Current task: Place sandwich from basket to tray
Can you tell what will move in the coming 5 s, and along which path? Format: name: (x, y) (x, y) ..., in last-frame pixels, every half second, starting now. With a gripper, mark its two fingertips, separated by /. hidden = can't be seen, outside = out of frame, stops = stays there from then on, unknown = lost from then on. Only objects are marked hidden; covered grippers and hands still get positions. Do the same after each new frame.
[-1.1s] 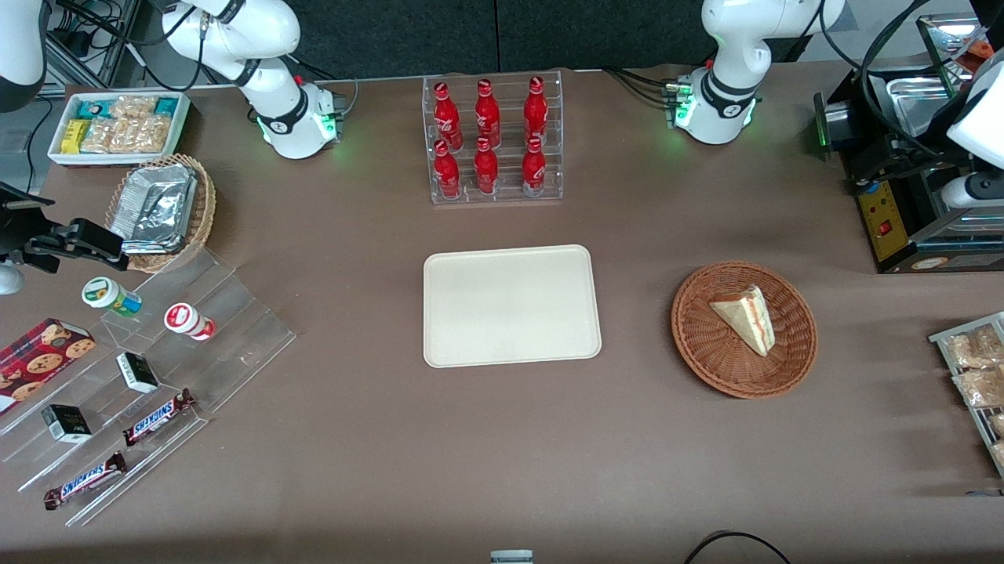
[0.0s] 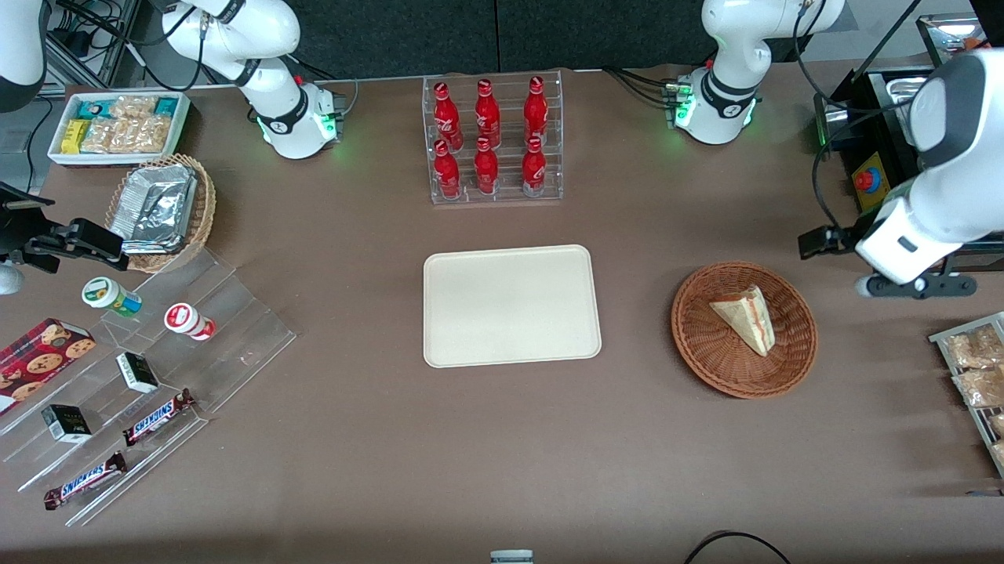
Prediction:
triangular sandwich: (747, 318) (747, 318) (747, 318) (747, 318) (747, 318) (747, 318) (742, 318) (726, 319) (702, 319) (629, 314) (555, 309)
gripper: (804, 255)/(861, 254) (797, 288)/(848, 280) (778, 303)/(821, 285) (759, 305)/(796, 283) (746, 309)/(779, 286) (736, 314)/(768, 291) (747, 311)/(760, 298) (751, 311)/(757, 305) (706, 300)/(712, 297) (602, 274)/(609, 274) (531, 281)/(538, 281)

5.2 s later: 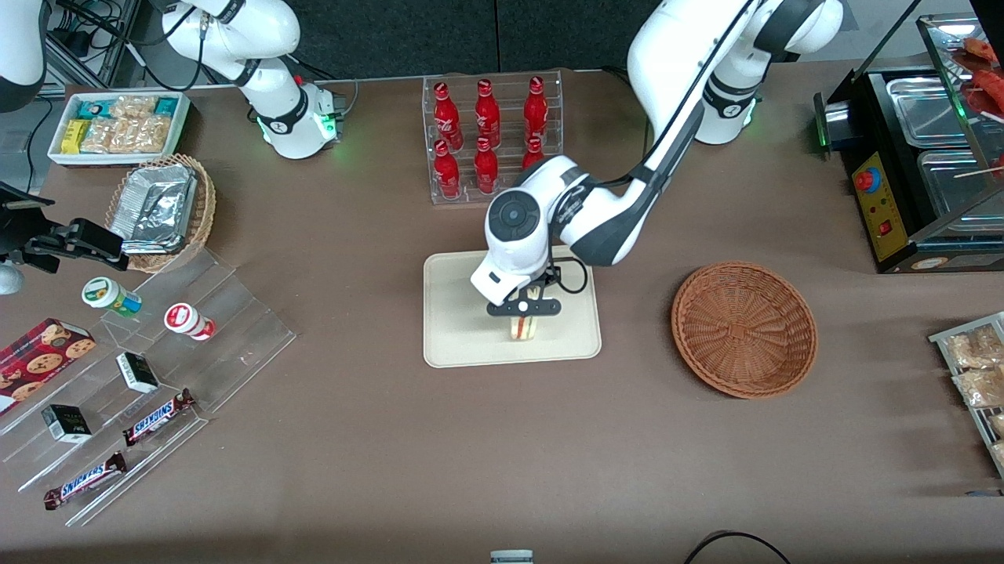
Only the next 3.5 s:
gripper: (524, 289)/(530, 289) (523, 292)/(529, 291) (516, 291)/(530, 290) (497, 302)/(540, 300) (559, 320)/(607, 321) (671, 332)/(724, 332) (723, 293)/(778, 291) (771, 214)/(833, 214)

